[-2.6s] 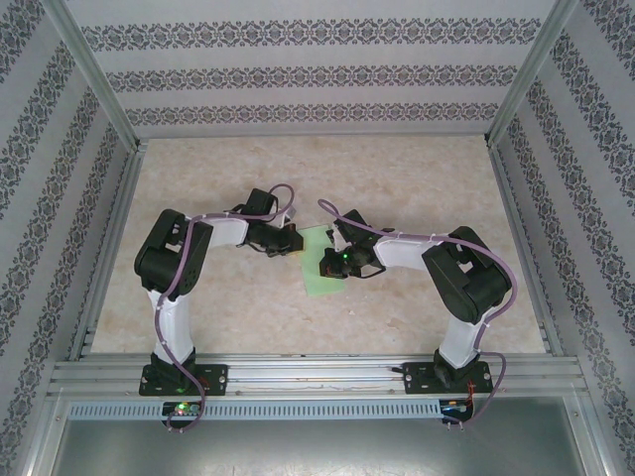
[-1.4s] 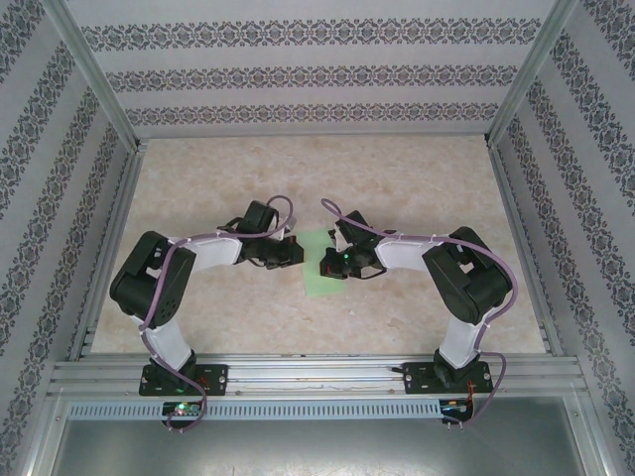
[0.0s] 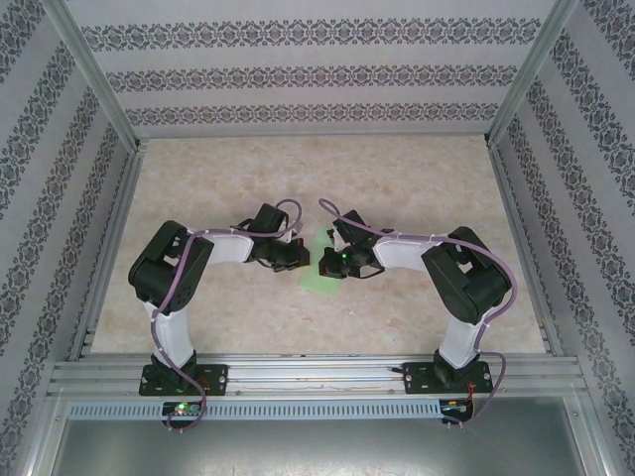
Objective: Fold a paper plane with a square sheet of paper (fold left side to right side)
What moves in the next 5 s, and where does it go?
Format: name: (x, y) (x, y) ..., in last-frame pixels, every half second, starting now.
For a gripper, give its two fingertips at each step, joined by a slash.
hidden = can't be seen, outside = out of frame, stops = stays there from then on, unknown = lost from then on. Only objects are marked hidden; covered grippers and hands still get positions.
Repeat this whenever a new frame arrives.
robot's right gripper: (322, 274)/(323, 274) (324, 273)/(325, 273) (331, 271)/(331, 271) (332, 271)/(332, 271) (331, 271)/(332, 271) (344, 262)/(352, 265) (339, 286)/(348, 289) (338, 286)/(346, 290) (336, 274)/(343, 278) (337, 265)/(343, 269) (342, 262)/(343, 263)

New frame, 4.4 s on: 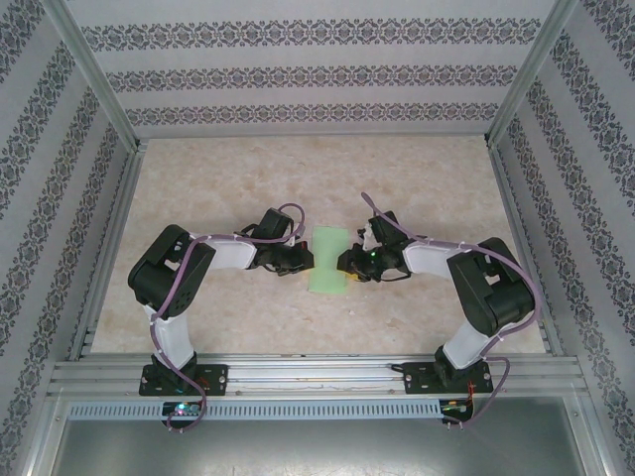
robot's left gripper: (314, 267)/(314, 267) (313, 267)/(314, 266) (308, 260)/(321, 260) (330, 272)/(348, 289) (334, 268)/(350, 287) (341, 274)/(344, 277) (344, 279)/(344, 279) (338, 280)/(338, 280) (338, 279)/(338, 279) (333, 274)/(333, 274) (328, 271)/(328, 271)
robot's right gripper: (337, 269)/(344, 273) (342, 263)/(343, 265) (345, 253)/(346, 254) (347, 254)/(348, 254) (347, 254)/(348, 255) (348, 254)/(348, 255) (355, 238)/(360, 244) (364, 261)/(364, 261) (346, 284)/(347, 285) stops

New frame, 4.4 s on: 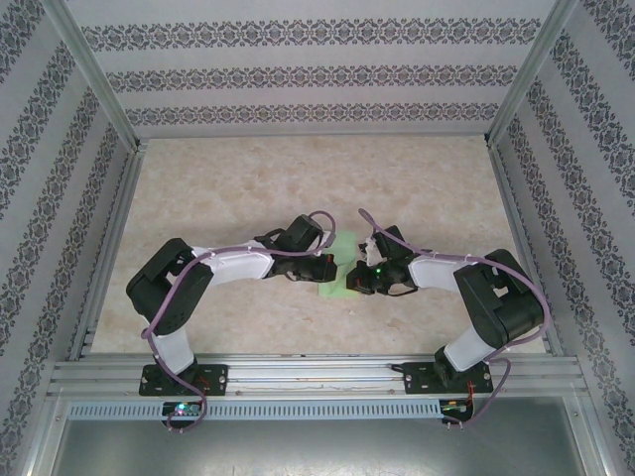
robot's left gripper: (335, 276)/(335, 276) (328, 270)/(328, 270) stops
robot's right gripper: (346, 287)/(347, 287) (348, 285)/(349, 285) (348, 282)/(349, 282) (349, 281)/(350, 281) (349, 281)/(350, 281) (349, 281)/(350, 281) (349, 281)/(350, 281) (349, 281)/(350, 281) (349, 281)/(350, 281) (349, 281)/(349, 282) (346, 272)/(347, 272)

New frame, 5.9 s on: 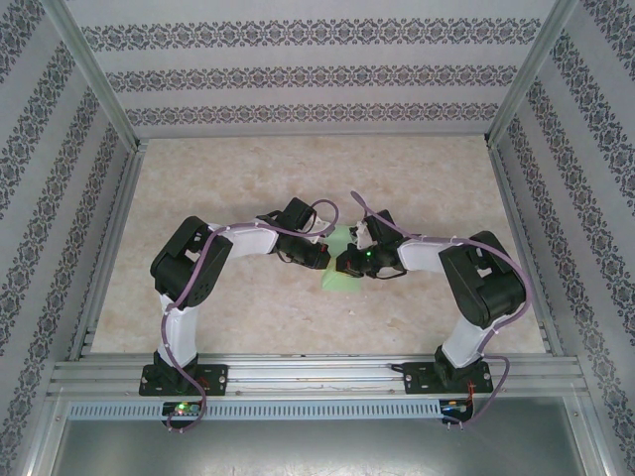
robot's left gripper: (328, 265)/(328, 265) (327, 265)/(328, 265) (320, 249)/(326, 250) (318, 282)/(321, 282) (331, 283)/(334, 282) (331, 283)/(334, 283) stops

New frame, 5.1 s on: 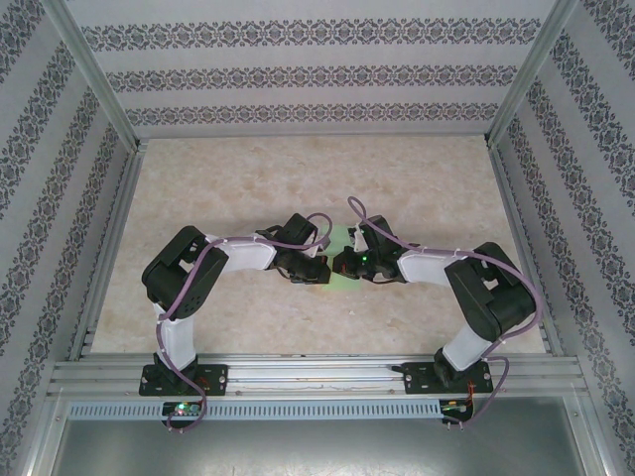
robot's left gripper: (328, 282)/(329, 282) (328, 282)/(328, 282) (328, 282)/(328, 282) (328, 281)/(328, 281) (328, 281)/(328, 281) (328, 281)/(328, 281) (328, 281)/(328, 281) (328, 281)/(329, 281) (337, 276)/(337, 276) stops
robot's right gripper: (332, 269)/(332, 269) (331, 269)/(332, 270) (335, 269)/(335, 269) (346, 263)/(347, 263) (360, 254)/(361, 255) (343, 260)/(344, 260) stops

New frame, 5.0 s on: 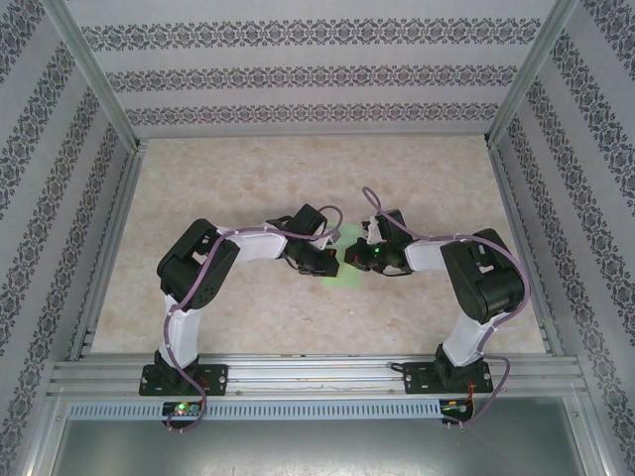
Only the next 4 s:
robot's left gripper: (336, 275)/(336, 275) (333, 278)/(333, 278) (325, 283)/(326, 284) (314, 283)/(319, 285) (318, 262)/(329, 263) (328, 258)/(334, 258) (334, 255)/(334, 255) (334, 243)/(334, 243) (333, 243)/(333, 243)
robot's right gripper: (345, 260)/(345, 261) (346, 261)/(346, 261) (346, 261)/(347, 261) (348, 259)/(350, 260) (359, 237)/(374, 244) (361, 245)/(377, 253) (358, 245)/(372, 253) (346, 244)/(358, 253) (343, 242)/(348, 247)

